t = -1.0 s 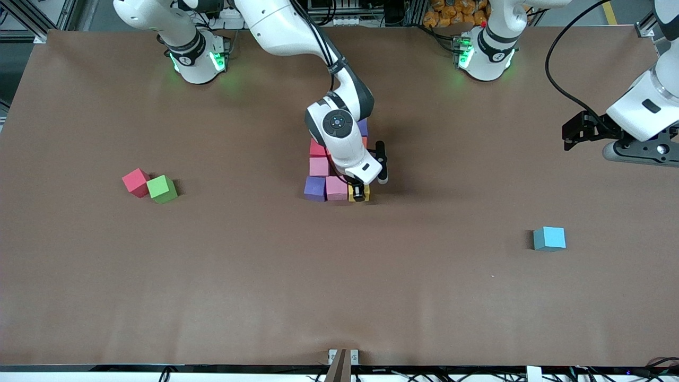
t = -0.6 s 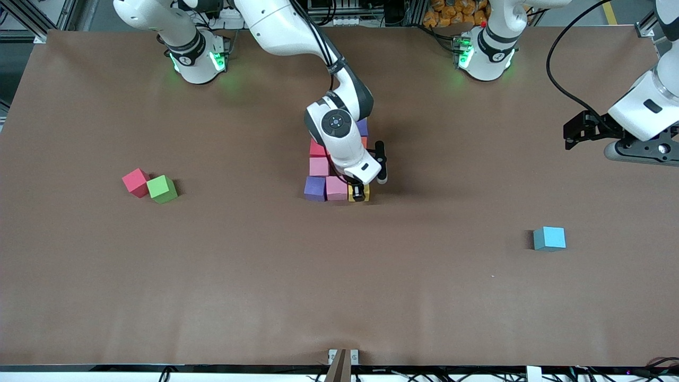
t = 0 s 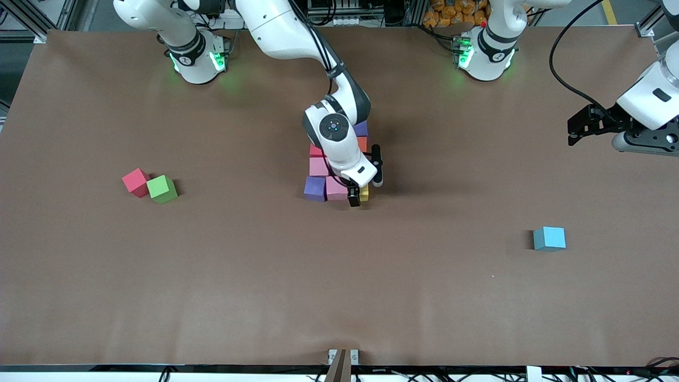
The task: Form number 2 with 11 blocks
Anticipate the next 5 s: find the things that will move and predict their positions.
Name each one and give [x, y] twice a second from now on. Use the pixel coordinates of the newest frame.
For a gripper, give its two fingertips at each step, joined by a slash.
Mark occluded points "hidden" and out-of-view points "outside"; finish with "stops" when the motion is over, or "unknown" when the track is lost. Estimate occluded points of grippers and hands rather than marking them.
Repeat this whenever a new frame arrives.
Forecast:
robot's left gripper: [570, 143]/[617, 148] [566, 144]/[611, 149] [562, 143]/[608, 149] [561, 143]/[606, 149] [560, 143]/[605, 149] [559, 144]/[604, 150] [557, 143]/[602, 150] [551, 146]/[596, 152] [554, 146]/[600, 152] [558, 142]/[604, 148] [560, 134]/[607, 141]
robot's right gripper: [357, 203]/[356, 179] [360, 199]/[359, 174] [357, 194]/[357, 168] [304, 211]/[321, 183] [171, 236]/[204, 215] [84, 207]/[122, 198] [29, 172]/[72, 176] [10, 163]/[52, 169] [12, 158]/[53, 162] [7, 154]/[49, 159] [5, 153]/[47, 158]

